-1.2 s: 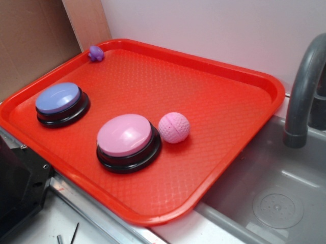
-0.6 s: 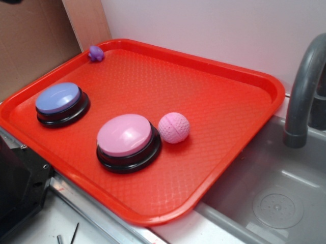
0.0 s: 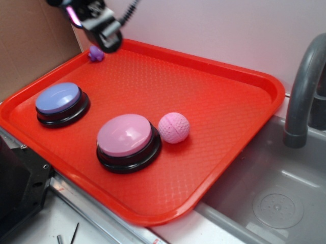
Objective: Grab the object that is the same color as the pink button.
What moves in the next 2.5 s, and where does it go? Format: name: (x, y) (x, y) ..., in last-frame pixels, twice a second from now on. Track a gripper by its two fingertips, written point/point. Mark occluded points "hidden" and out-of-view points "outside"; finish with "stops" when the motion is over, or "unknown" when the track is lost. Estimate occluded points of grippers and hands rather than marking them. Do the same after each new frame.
pink dimpled ball: (174, 128) (174, 128) (172, 125) (169, 122) (166, 119) (155, 80)
robot's right gripper: (92, 28)/(115, 45) (157, 69)/(177, 93) (179, 111)/(193, 139) (175, 126)/(189, 150) (171, 124)/(180, 140) (146, 67)/(164, 76)

